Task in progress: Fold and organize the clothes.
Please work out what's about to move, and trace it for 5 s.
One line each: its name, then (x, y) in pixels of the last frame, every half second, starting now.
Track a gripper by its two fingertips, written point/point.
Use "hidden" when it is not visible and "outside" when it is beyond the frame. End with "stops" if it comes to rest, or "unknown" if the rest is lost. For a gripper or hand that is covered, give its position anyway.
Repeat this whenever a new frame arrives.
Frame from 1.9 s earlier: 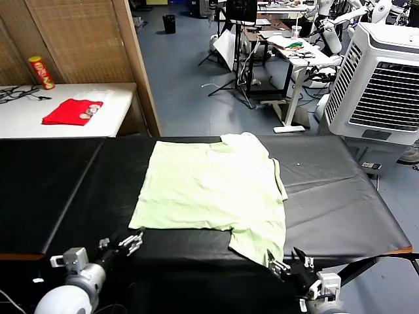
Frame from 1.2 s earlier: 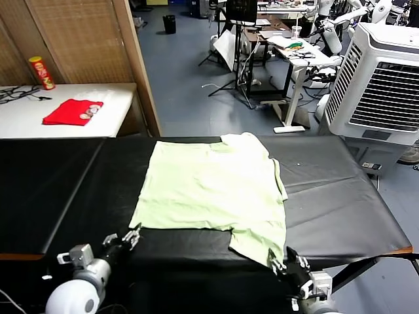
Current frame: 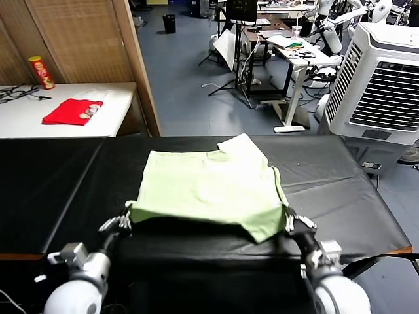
light green shirt: (213, 187) (210, 181) (209, 181) (209, 181) (206, 189) (204, 206) stops
robot's left gripper: (131, 205)/(133, 204) (133, 193)/(135, 192) (121, 201)/(144, 199) (134, 214)/(147, 212) (130, 216)/(132, 216) (123, 245)/(128, 246) (106, 226)/(136, 230) (118, 176)/(141, 175) (130, 176)/(151, 173) (143, 175)/(145, 175) (137, 170)/(139, 170)
robot's right gripper: (282, 188)/(280, 188) (273, 185)/(267, 186) (287, 204)/(264, 208) (275, 212)/(271, 213) (280, 223)/(279, 223) (286, 245)/(276, 247) (300, 185)/(274, 188) (274, 154)/(253, 157) (255, 156)/(237, 159) (246, 158)/(243, 158) (256, 155)/(254, 155)

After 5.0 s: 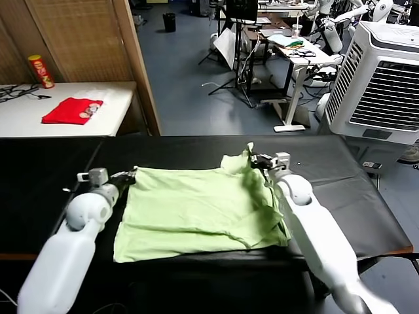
light green shirt: (204, 209) (201, 218) (198, 228) (198, 228) (198, 228) (198, 227) (195, 226) (194, 226) (195, 225) (178, 222) (152, 221)
robot's left gripper: (137, 170)/(139, 170) (127, 188)/(129, 189) (120, 222)/(122, 222) (111, 224)/(131, 227) (121, 211)/(144, 211) (130, 209)/(133, 209) (124, 203)/(130, 203) (105, 215)/(131, 214) (117, 231)/(130, 228) (110, 220)/(112, 220) (85, 208)/(88, 209)
robot's right gripper: (256, 155)/(254, 155) (267, 187)/(265, 187) (269, 210)/(267, 210) (282, 195)/(262, 200) (273, 185)/(253, 188) (266, 188)/(264, 188) (270, 194)/(258, 195) (276, 195)/(252, 197) (276, 196)/(252, 199) (276, 194)/(251, 197) (278, 199)/(253, 202)

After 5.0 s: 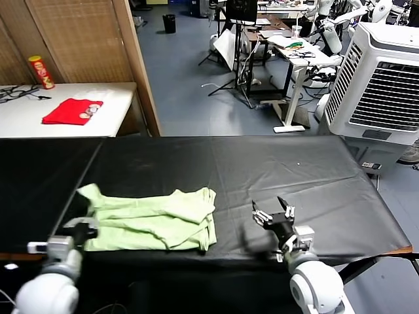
light green shirt: (152, 221) (162, 221) (172, 220) (178, 220) (179, 220) (178, 220) (178, 220) (137, 213) (98, 205) (115, 205) (140, 211)
robot's left gripper: (85, 208)/(88, 209) (173, 208)/(176, 207) (190, 205)/(193, 205) (191, 212)/(212, 206) (140, 208)/(165, 204) (132, 219)/(151, 208) (140, 218)/(146, 211) (122, 205)/(124, 205) (50, 176)/(53, 177) (124, 188)/(127, 188) (180, 198)/(196, 200)
robot's right gripper: (278, 199)/(253, 202) (283, 205)/(257, 207) (278, 204)/(253, 207) (251, 200)/(228, 205) (228, 199)/(207, 211) (234, 189)/(211, 199) (238, 189)/(213, 198) (244, 190)/(219, 198) (244, 195)/(219, 203) (251, 200)/(225, 208) (237, 211)/(213, 220)

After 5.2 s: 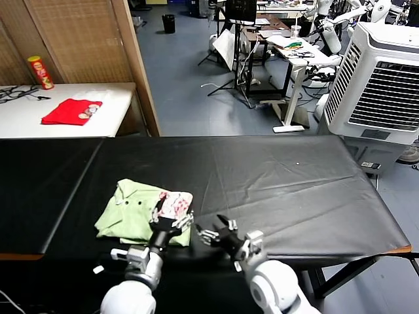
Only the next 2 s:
light green shirt: (145, 213) (148, 213) (160, 213) (177, 214) (187, 214)
robot's left gripper: (174, 197)/(200, 202) (151, 201)/(179, 204) (142, 203)/(169, 204) (129, 209)/(156, 208) (115, 241)/(144, 241)
robot's right gripper: (223, 215)/(200, 223) (189, 218)/(179, 221) (208, 220)/(206, 221) (260, 206)/(237, 216) (292, 222)/(262, 229)

